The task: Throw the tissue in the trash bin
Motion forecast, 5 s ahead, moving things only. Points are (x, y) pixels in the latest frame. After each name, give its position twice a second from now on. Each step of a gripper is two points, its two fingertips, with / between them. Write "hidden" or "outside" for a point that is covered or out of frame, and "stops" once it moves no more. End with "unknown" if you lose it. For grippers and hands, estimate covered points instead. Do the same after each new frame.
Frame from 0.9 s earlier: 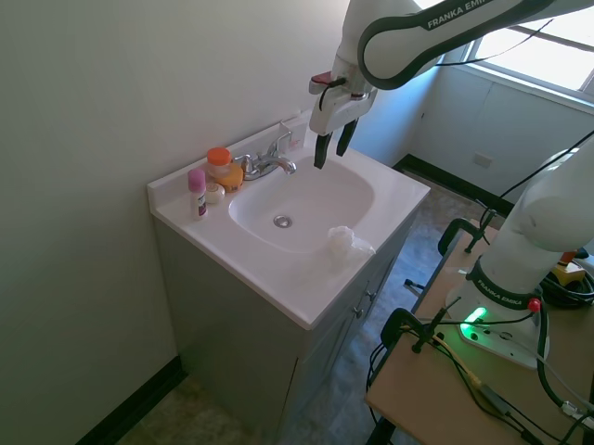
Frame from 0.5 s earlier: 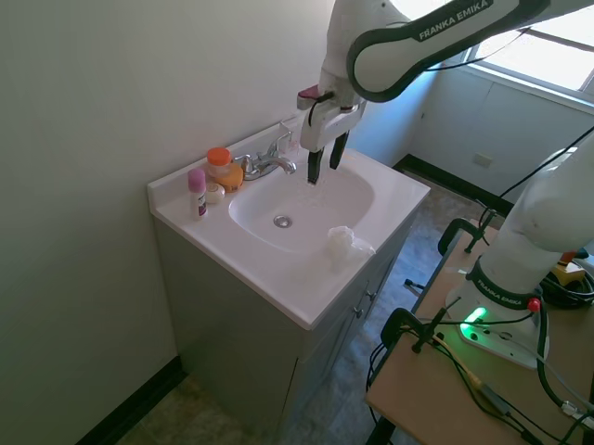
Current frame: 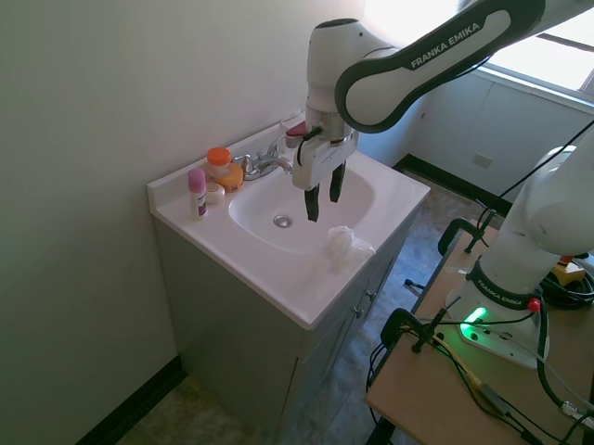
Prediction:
crumpled white tissue: (347, 243) (347, 243) (347, 244) (348, 246) (347, 248) (341, 251) (335, 221) (328, 147) (348, 100) (364, 119) hidden
gripper: (334, 194)/(315, 212) (346, 220)/(328, 239) (352, 226)/(333, 244) (351, 232)/(332, 250) (345, 234)/(333, 246) (340, 238)/(335, 243) (334, 227)/(333, 228) (332, 138)/(332, 138) (355, 85)/(355, 85) (376, 115)/(376, 115) (372, 146)/(372, 146)

